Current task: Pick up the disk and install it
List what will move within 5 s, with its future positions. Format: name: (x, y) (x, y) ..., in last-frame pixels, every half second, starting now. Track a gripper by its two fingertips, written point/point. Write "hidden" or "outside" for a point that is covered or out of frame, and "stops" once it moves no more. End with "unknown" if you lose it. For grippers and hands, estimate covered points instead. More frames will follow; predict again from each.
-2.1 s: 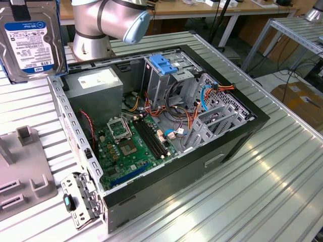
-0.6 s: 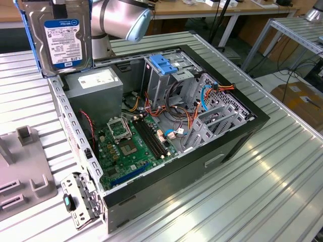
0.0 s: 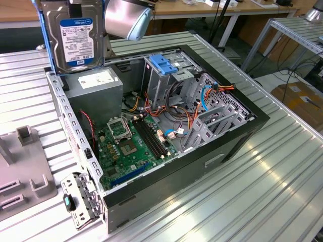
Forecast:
hard disk in blue caddy: (74, 35) (85, 34) (99, 33) (114, 31) (127, 30) (140, 29) (149, 28) (154, 28) (159, 27) (164, 27) (169, 27)
gripper: (70, 11)/(75, 17) (85, 10)/(90, 16) (100, 9)/(105, 15) (114, 8)/(120, 14) (126, 8)/(132, 13) (141, 7)/(147, 12) (148, 7)/(154, 12) (154, 6)/(160, 12) (154, 6)/(160, 12) (163, 6)/(169, 11) (170, 6)/(176, 11)

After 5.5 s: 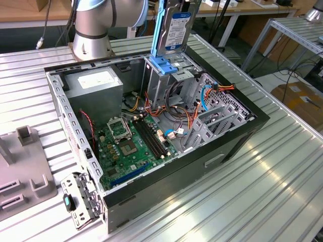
hard disk in blue caddy: (175, 26) (176, 24) (177, 22) (178, 22) (179, 23) (181, 24) (183, 26) (186, 28) (190, 32) (195, 36) (199, 39)
gripper: (177, 5)/(183, 10) (178, 3)/(184, 8) outside/(185, 4) outside/(185, 3) outside/(187, 5) (183, 2)/(190, 7) (186, 4)/(193, 9) (189, 6)/(196, 12) (194, 10)/(201, 15) (199, 14)/(206, 20) (203, 17)/(211, 23)

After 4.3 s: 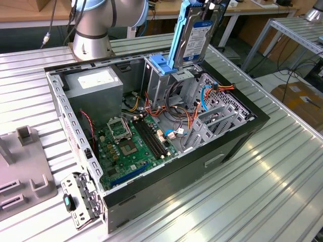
hard disk in blue caddy: (193, 35) (197, 38) (200, 40) (202, 41) (204, 42) (207, 44) (212, 48) (216, 52) (221, 56) (225, 61) (230, 66)
gripper: (197, 13)/(205, 18) (202, 16)/(209, 22) (205, 19)/(213, 25) (207, 18)/(215, 24) (209, 18)/(217, 24) (212, 21)/(221, 27) (217, 24)/(226, 30) (222, 28)/(231, 35) (228, 32)/(237, 39) (234, 37)/(243, 44) (238, 40)/(248, 47)

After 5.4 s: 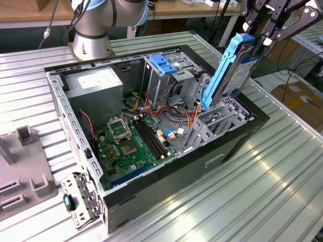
hard disk in blue caddy: (233, 71) (233, 75) (232, 77) (232, 77) (232, 77) (231, 79) (230, 82) (229, 84) (229, 85) (227, 88) (227, 89)
gripper: (244, 45)/(254, 52) (244, 50)/(254, 58) (243, 53)/(253, 61) (243, 53)/(253, 61) (243, 53)/(253, 61) (242, 55)/(252, 63) (242, 58)/(251, 66) (241, 61)/(250, 68) (241, 61)/(250, 69) (238, 65)/(248, 72) (238, 66)/(247, 74)

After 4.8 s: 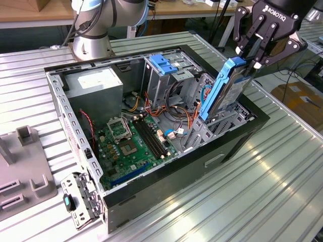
hard disk in blue caddy: (227, 89) (227, 89) (227, 89) (226, 90) (226, 90) (226, 91) (225, 91) (225, 92) (225, 93) (224, 93) (223, 96)
gripper: (238, 66)/(247, 74) (238, 66)/(247, 74) (238, 66)/(247, 74) (238, 67)/(247, 74) (237, 68)/(246, 75) (237, 68)/(246, 75) (237, 68)/(246, 75) (237, 69)/(246, 76) (236, 69)/(245, 77) (236, 71)/(244, 78) (234, 73)/(243, 81)

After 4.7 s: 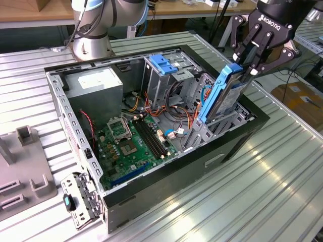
hard disk in blue caddy: (224, 94) (223, 97) (222, 100) (220, 102) (218, 105) (217, 108) (215, 111) (213, 114) (211, 117) (210, 120) (208, 123)
gripper: (235, 72)/(244, 79) (234, 74)/(242, 82) (232, 78)/(240, 86) (230, 82)/(238, 89) (228, 85)/(236, 93) (226, 89)/(233, 96) (223, 93)/(231, 100) (221, 96)/(229, 104) (219, 100)/(226, 107) (217, 103)/(224, 110) (216, 106)/(222, 113)

